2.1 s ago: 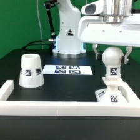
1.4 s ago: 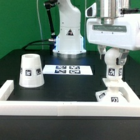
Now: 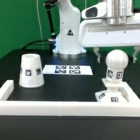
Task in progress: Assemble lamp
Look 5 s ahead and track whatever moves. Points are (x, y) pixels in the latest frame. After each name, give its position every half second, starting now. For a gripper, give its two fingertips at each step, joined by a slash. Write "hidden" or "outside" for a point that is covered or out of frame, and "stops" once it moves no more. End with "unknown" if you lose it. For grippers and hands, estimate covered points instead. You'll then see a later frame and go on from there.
gripper: (104, 62)/(130, 62) (103, 63)/(127, 61) (105, 64)/(122, 61) (109, 64)/(116, 61) (121, 66)/(115, 62) (122, 67)/(112, 63) (120, 67)/(112, 63) (114, 67)/(116, 64) (112, 66)/(122, 65) (108, 65)/(124, 66) (103, 64)/(125, 67)

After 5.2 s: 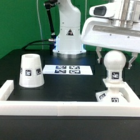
gripper: (104, 64)/(125, 67) (105, 63)/(124, 68) (111, 63)/(122, 68) (115, 62)/(121, 69) (113, 62)/(128, 68) (109, 64)/(132, 68) (106, 66)/(131, 66) (106, 64)/(130, 62) (106, 65)/(126, 61) (109, 64)/(121, 60) (116, 66)/(117, 61)

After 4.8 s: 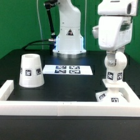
white lamp bulb: (115, 67) (115, 67) (115, 67) (115, 67) (115, 67) (116, 67) (116, 67) (116, 67) (115, 67) (114, 67) (111, 67)
white lamp base: (114, 95) (114, 95) (113, 95) (113, 95) (113, 96) (113, 96) (113, 96) (114, 96) (114, 96) (112, 95) (108, 95)
gripper: (114, 65)/(118, 61) (118, 67)/(114, 62) (119, 67)/(111, 62) (118, 67)/(111, 63) (112, 66)/(116, 63) (110, 65)/(122, 64) (107, 64)/(125, 65) (106, 64)/(127, 66) (105, 63)/(126, 66) (105, 63)/(124, 66) (107, 63)/(120, 68)

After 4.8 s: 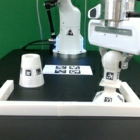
gripper: (107, 63)/(122, 67) (107, 63)/(121, 68) (109, 60)/(126, 65) (110, 61)/(129, 66) (106, 59)/(128, 63) (74, 56)/(97, 56) (65, 56)/(87, 57) (49, 53)/(70, 54) (28, 49)/(48, 49) (32, 54)/(52, 56) (33, 60)/(54, 61)

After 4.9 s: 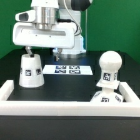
white lamp shade: (31, 71) (33, 72) (35, 70) (57, 59) (69, 52) (80, 43) (98, 30) (108, 33) (108, 44) (105, 56) (104, 61)
white lamp bulb: (110, 67) (110, 67) (110, 67) (110, 67) (110, 67) (110, 67) (110, 67) (110, 67) (108, 68) (105, 68) hidden
white lamp base: (107, 95) (107, 95) (107, 95) (107, 95) (107, 95) (107, 95) (107, 95) (107, 95) (105, 96) (103, 96) (102, 97)
gripper: (33, 59)/(54, 61) (37, 62)/(50, 63) (45, 62)/(47, 62) (67, 52)/(68, 52) (74, 46)/(75, 46) (87, 34)/(88, 34) (110, 17)/(111, 17) (122, 18)/(124, 18) (121, 37)/(123, 37) (117, 43)/(119, 43) (116, 54)/(117, 54)

